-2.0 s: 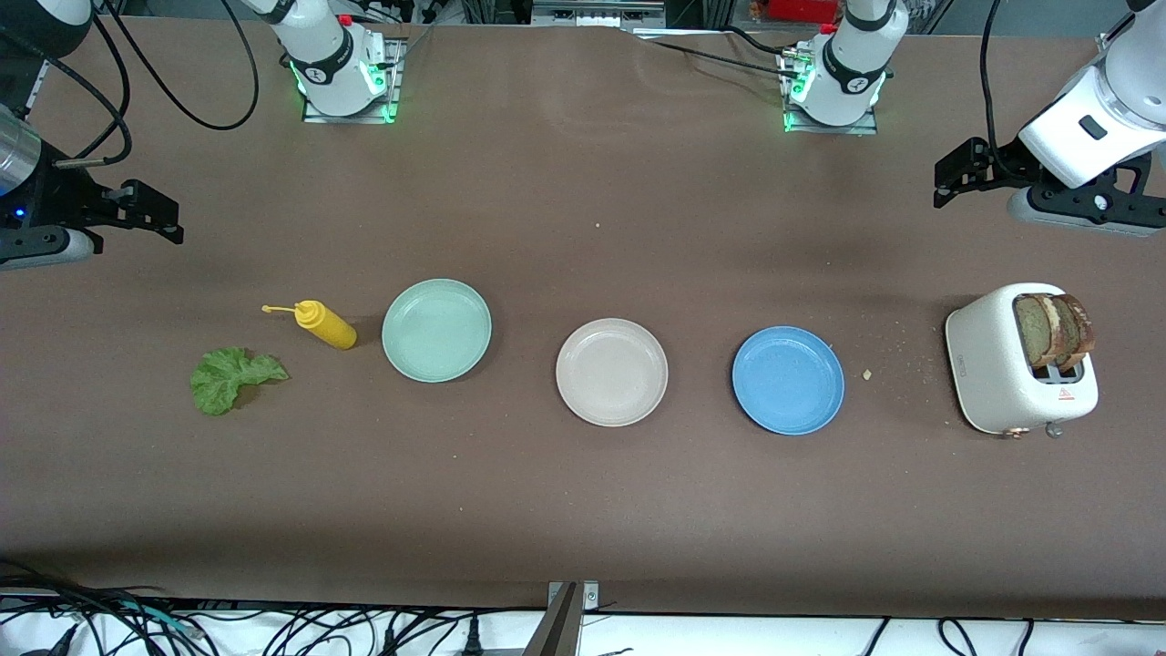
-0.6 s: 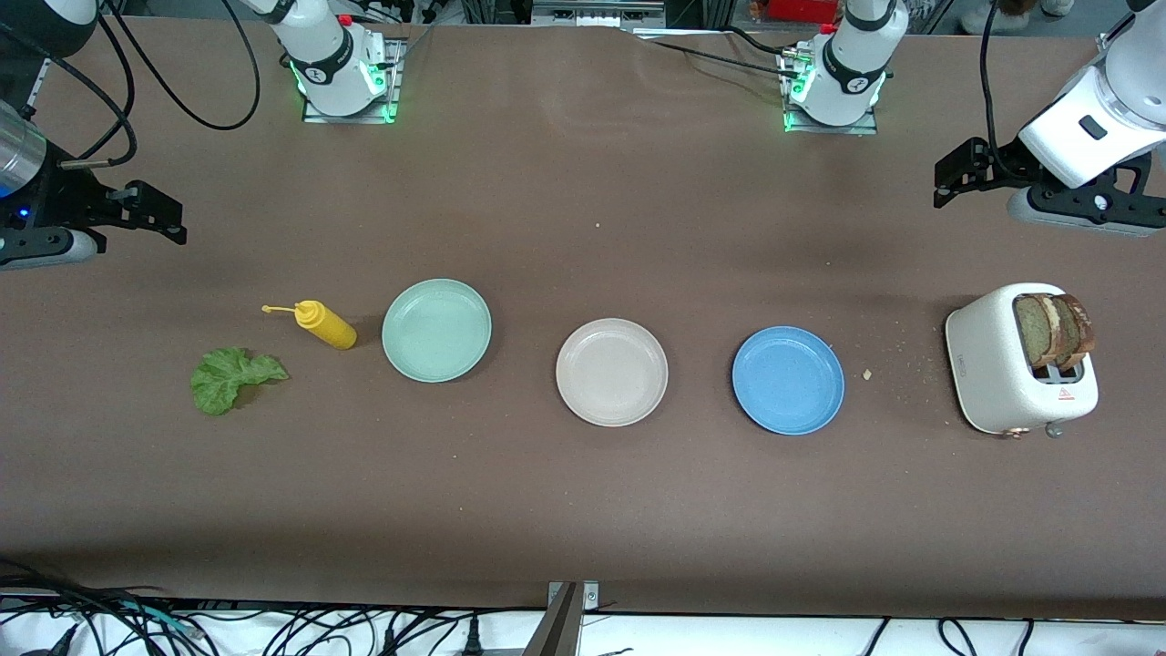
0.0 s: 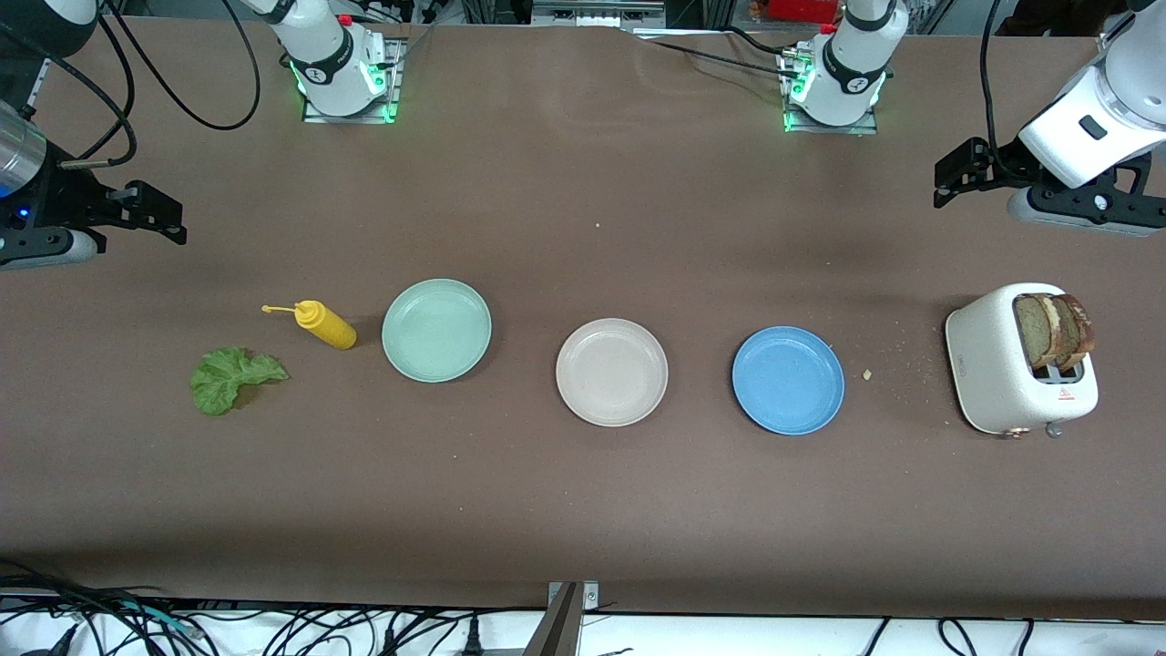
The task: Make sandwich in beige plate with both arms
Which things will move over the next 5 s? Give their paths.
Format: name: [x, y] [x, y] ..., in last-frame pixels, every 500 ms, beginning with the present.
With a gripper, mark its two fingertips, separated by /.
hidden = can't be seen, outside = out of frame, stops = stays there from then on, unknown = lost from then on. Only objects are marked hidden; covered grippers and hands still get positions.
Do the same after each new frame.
robot's left gripper: [939, 200]/[1013, 212] [940, 200]/[1014, 212] [940, 201]/[1014, 212] [945, 201]/[1019, 212] [945, 201]/[1019, 212] [945, 201]/[1019, 212] [944, 202]/[1018, 213] [944, 203]/[1018, 213] [954, 228]/[1023, 235] [1007, 278]/[1076, 278] [1013, 317]/[1073, 319]

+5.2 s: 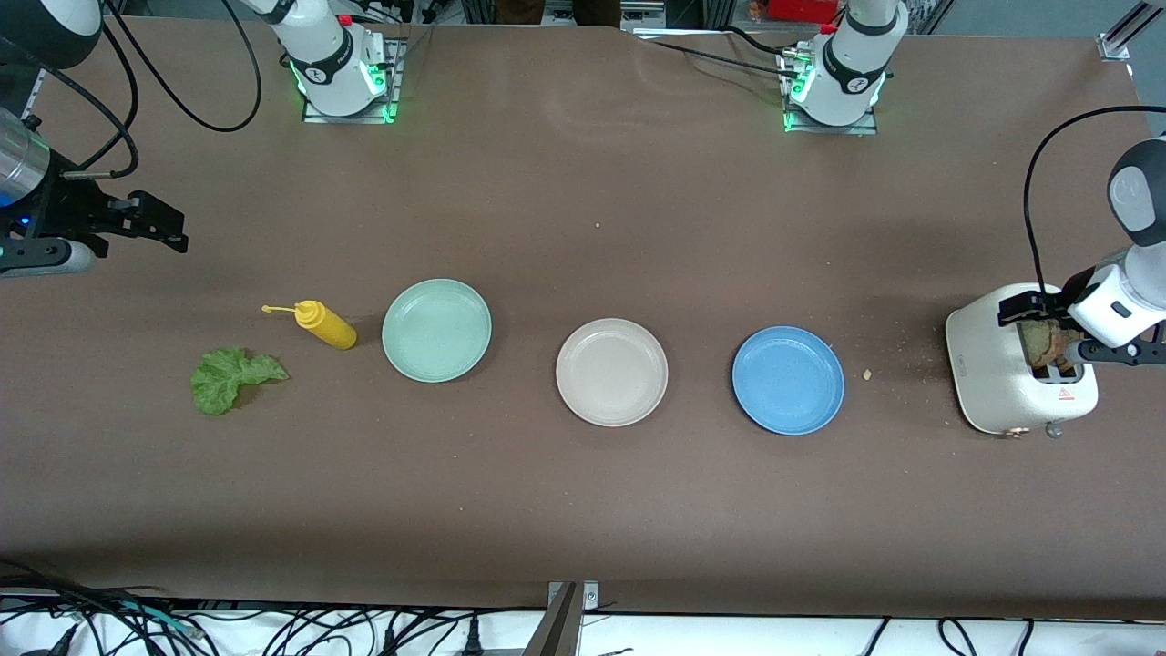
bread slice: [1033, 332] [1033, 332] [1033, 332] [1033, 332] [1033, 332] [1036, 332] [1023, 331] [925, 330] [747, 332] [644, 351] [618, 366]
robot's left gripper: [1003, 320]/[1062, 322] [1006, 322]/[1066, 324] [1009, 326]/[1068, 327] [1012, 331]/[1073, 333] [1016, 331]/[1064, 332] [1040, 335]/[1048, 335] [1060, 325]/[1066, 326] [938, 319]/[943, 322] [758, 331]/[763, 334] [644, 352]/[647, 354] [625, 364]/[633, 367]

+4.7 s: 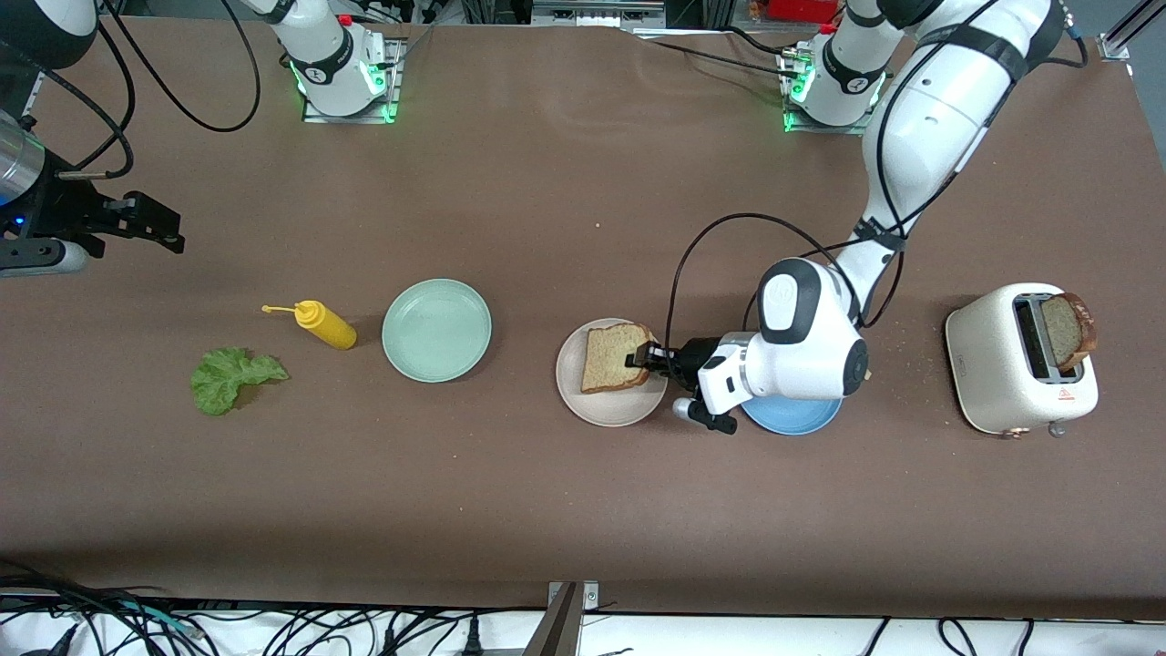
robot's left gripper: [627, 359]/[631, 361] [625, 366]/[641, 374] [654, 372]/[688, 391] [742, 373]/[783, 399] [827, 355]/[883, 380] [938, 290]/[1016, 307] [944, 237]/[1021, 251] [926, 227]/[1003, 243] [924, 223]/[999, 239] stops
robot's right gripper: [104, 250]/[177, 246] [104, 250]/[177, 246] [103, 250]/[176, 246] [100, 257]/[173, 254] [93, 261]/[166, 260] [109, 268]/[181, 265] [133, 292]/[204, 282] [184, 349]/[245, 322] [223, 363]/[264, 321] [227, 356]/[249, 307] [232, 342]/[242, 292]

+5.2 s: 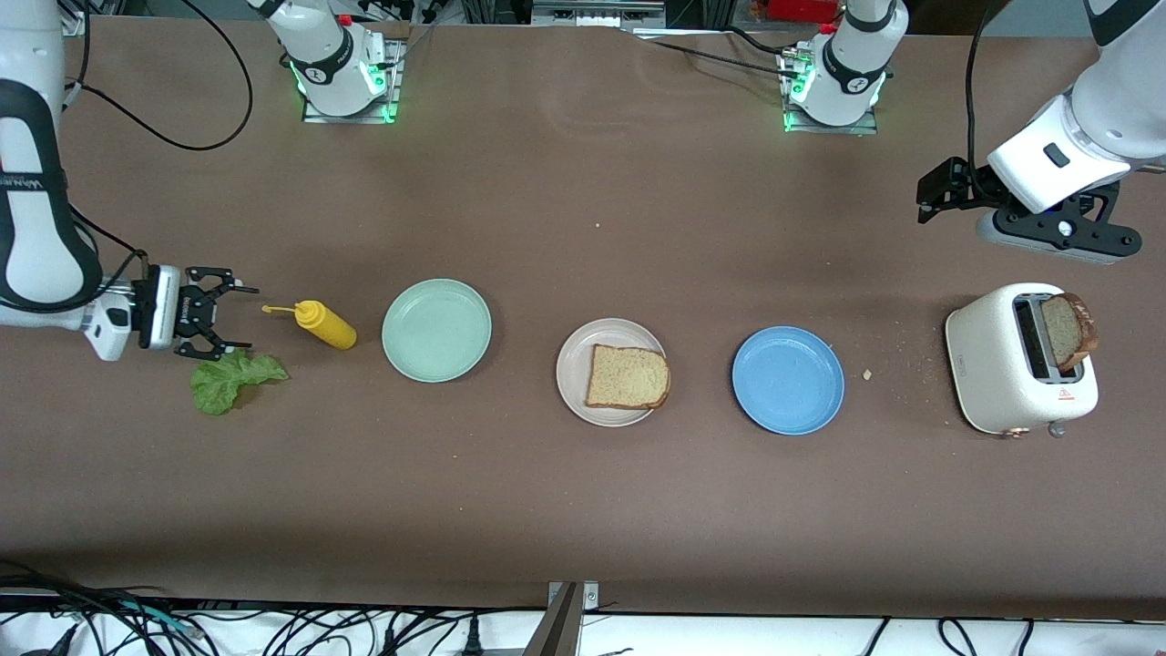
yellow mustard bottle: [324, 324] [324, 324] [325, 326] [329, 331] [369, 323] [417, 312] [465, 301] [491, 306] [511, 314] [516, 335] [519, 350]
robot's right gripper: [247, 342]/[254, 292] [294, 344]/[297, 298] [326, 350]/[327, 303] [344, 346]/[345, 323] [346, 350]/[348, 333] [364, 333]/[367, 322] [435, 306]/[439, 295] [485, 287]/[488, 278] [480, 325]/[483, 316] [490, 349]/[493, 340] [496, 357]/[498, 349]

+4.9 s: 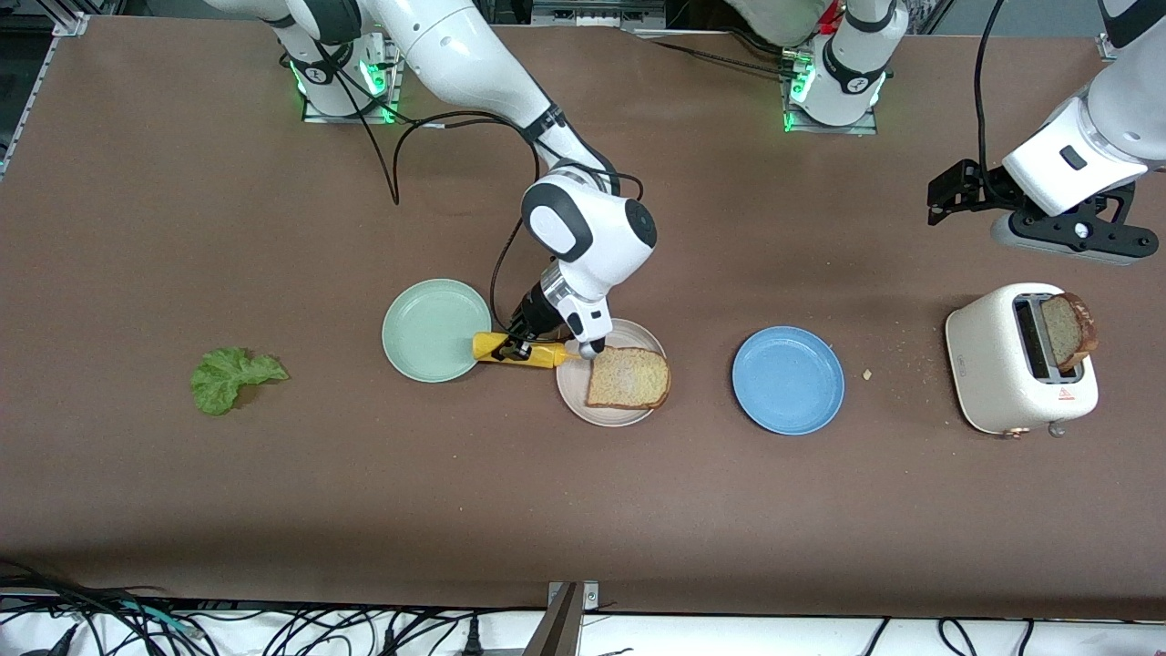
yellow mustard bottle: [519, 350] [486, 351] [447, 351] [416, 343] [337, 344] [329, 338] [352, 337] [345, 336] [333, 332] stops
robot's right gripper: [495, 357]/[497, 349] [491, 360]/[494, 351] [433, 357]/[439, 346] [382, 350]/[385, 338] [329, 353]/[329, 340] [338, 345]/[335, 334] [368, 343]/[365, 332] [362, 342]/[360, 331] [350, 341]/[347, 328] [333, 363]/[324, 319] [278, 367]/[268, 318]

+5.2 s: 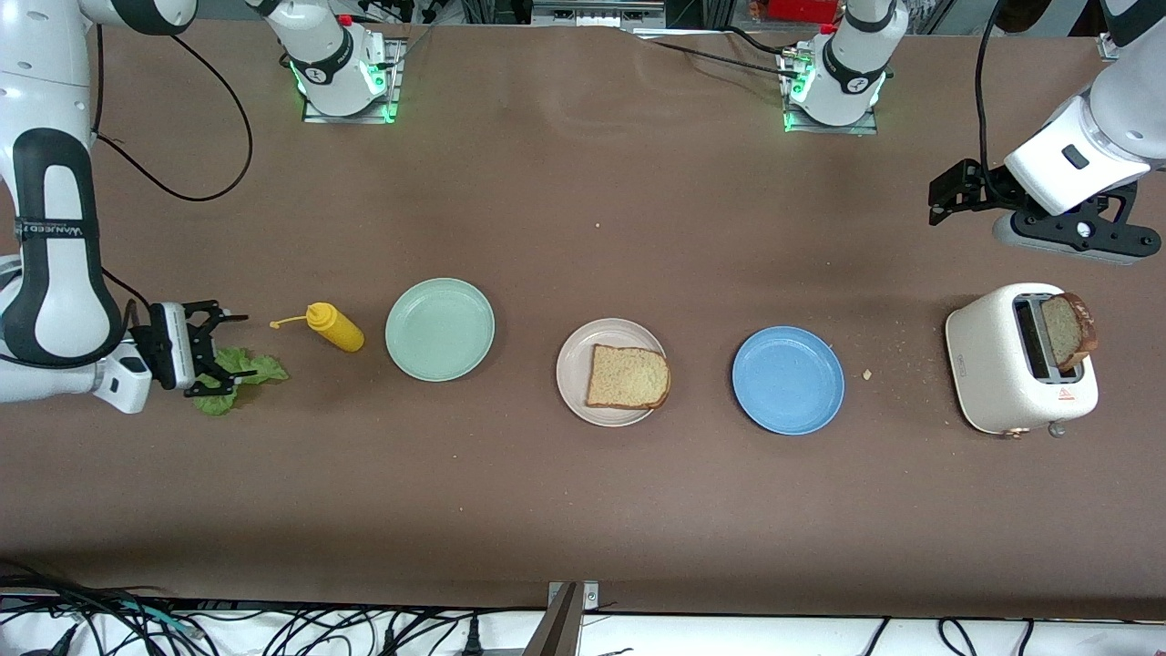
robot's right gripper: [255, 369]/[246, 319] [223, 385]/[217, 334] [223, 385]/[217, 334] [221, 386]/[216, 336] [221, 387]/[216, 337] [214, 407]/[215, 358] [222, 405]/[222, 357] [224, 406]/[225, 358] [232, 396]/[232, 372] [224, 387]/[224, 382] [203, 365]/[203, 361]

